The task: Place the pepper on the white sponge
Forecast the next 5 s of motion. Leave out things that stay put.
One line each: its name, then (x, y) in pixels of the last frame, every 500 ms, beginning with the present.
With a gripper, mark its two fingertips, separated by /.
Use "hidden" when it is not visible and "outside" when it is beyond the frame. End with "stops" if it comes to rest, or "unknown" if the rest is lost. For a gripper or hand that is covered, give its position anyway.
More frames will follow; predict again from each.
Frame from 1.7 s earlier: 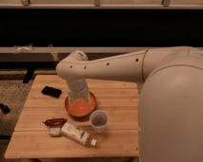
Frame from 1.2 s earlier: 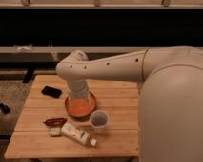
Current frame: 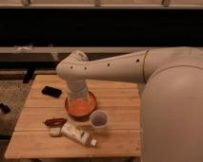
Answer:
dark red pepper: (56, 122) (56, 122) (56, 122) (56, 122) (56, 122) (56, 122) (56, 122) (56, 120) (57, 113) (67, 105) (74, 101)
robot's right gripper: (70, 106)/(90, 103) (58, 113)/(77, 103) (48, 122)/(64, 109) (45, 126)/(61, 112) (43, 132)/(57, 116) (45, 131)/(59, 116) (48, 131)/(61, 116) (52, 126)/(58, 120) (54, 115)/(56, 114) (64, 105)/(65, 104) (70, 101)/(77, 98)

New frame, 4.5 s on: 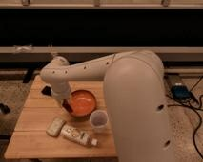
dark red pepper: (67, 105) (74, 101) (73, 102) (70, 104) (67, 106) (63, 106) (57, 106) (51, 106) (53, 111) (54, 117) (54, 124)
robot's right gripper: (64, 105)/(65, 104) (70, 101)/(77, 98) (70, 102)/(74, 100) (68, 103)/(69, 103) (64, 105)/(66, 104) (61, 106)/(62, 105) (55, 106)/(56, 105) (48, 106)/(50, 106) (48, 111)/(49, 110) (52, 118)/(53, 117) (51, 124)/(52, 123)

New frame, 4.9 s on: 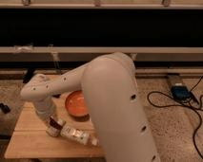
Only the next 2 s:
robot's right gripper: (51, 124)/(52, 123) (51, 125)/(52, 124) (46, 129)/(58, 119) (43, 130)/(63, 116) (42, 127)/(63, 113)

